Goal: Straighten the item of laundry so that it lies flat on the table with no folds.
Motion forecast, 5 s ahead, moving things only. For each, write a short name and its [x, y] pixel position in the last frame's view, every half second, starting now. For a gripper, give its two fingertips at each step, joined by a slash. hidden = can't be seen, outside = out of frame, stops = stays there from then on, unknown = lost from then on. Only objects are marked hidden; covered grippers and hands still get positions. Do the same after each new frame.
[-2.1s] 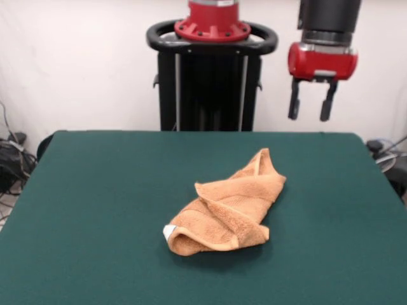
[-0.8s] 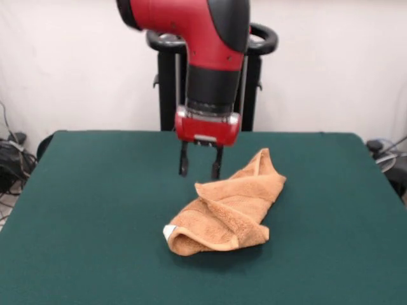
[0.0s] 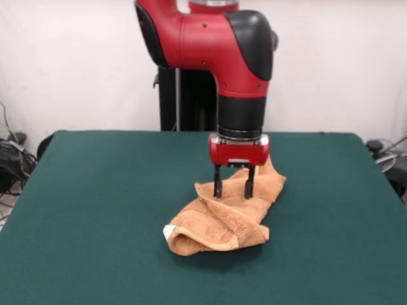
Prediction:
orange towel: [230, 208] [230, 208] [230, 208] [230, 208] [230, 208] [231, 208] [235, 207] [243, 208] [264, 209] [275, 208] [275, 213]
gripper: [247, 197]/[226, 197] [251, 196]/[230, 195] [244, 191]/[223, 189] [207, 188]/[185, 185] [191, 200]/[169, 198] [229, 199]/[209, 201] [253, 190]/[233, 194] [281, 194]/[261, 200] [343, 199]/[321, 203] [342, 187]/[321, 190] [320, 183]/[297, 184]

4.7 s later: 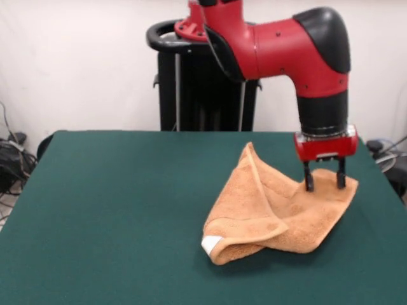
gripper: [341, 187]/[320, 189] [319, 183]/[297, 183] [316, 180]/[294, 179] [301, 188]/[281, 184] [278, 199]/[258, 193] [257, 189]/[238, 182] [253, 177]/[234, 172] [266, 170]/[248, 168] [280, 168]/[263, 167] [285, 170]/[269, 165] [270, 167]/[253, 161]

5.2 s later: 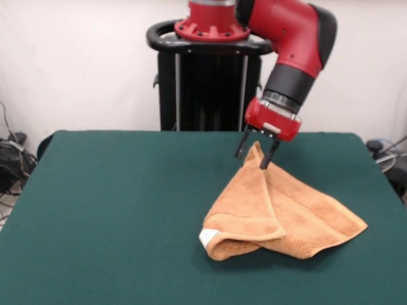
gripper: [260, 167]/[243, 159] [261, 170]/[243, 162] [270, 189]/[250, 181] [296, 220]/[274, 212] [328, 239]/[306, 230] [328, 234]/[307, 224] [312, 226]/[291, 214] [292, 227]/[271, 215] [269, 227]/[248, 216] [268, 236]/[247, 229] [292, 235]/[270, 230]

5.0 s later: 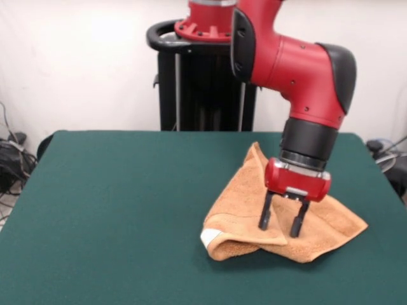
gripper: [292, 235]/[271, 230] [304, 233]/[283, 228] [316, 227]/[296, 221] [302, 222]/[282, 214] [281, 220]/[261, 211] [259, 226]/[240, 218] [266, 234]/[245, 227] [293, 228]/[273, 222] [303, 228]/[284, 223] [296, 237]/[277, 231] [296, 238]/[277, 231]

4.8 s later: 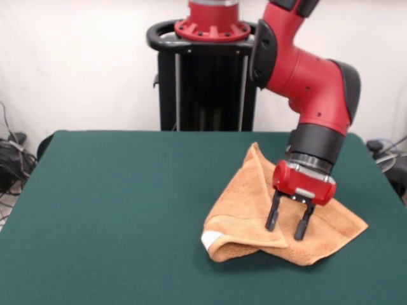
orange towel: [277, 214] [277, 214] [277, 214] [277, 214] [277, 214] [277, 214] [276, 215] [277, 216] [283, 215] [283, 210] [280, 205]
gripper: [296, 238]/[276, 231] [296, 235]/[276, 226] [284, 226]/[266, 216] [271, 225]/[253, 215] [257, 224]/[238, 214] [260, 227]/[240, 217] [250, 240]/[228, 235] [247, 243]/[247, 243] [260, 239]/[260, 239] [258, 211]/[258, 211] [249, 203]/[249, 203]

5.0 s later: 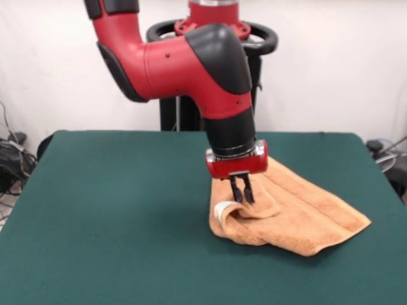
orange towel: [280, 205] [287, 204] [293, 205] [295, 205] [291, 201] [284, 194] [280, 199] [279, 197] [278, 196] [276, 197] [273, 197]
gripper: [249, 203]/[249, 203] [266, 193]/[266, 193] [290, 171]/[290, 171] [282, 182]/[282, 182] [279, 172]/[279, 172] [251, 156]/[251, 156] [240, 172]/[240, 172] [243, 165]/[243, 165] [238, 163]/[238, 163] [229, 171]/[229, 171] [215, 175]/[215, 175]

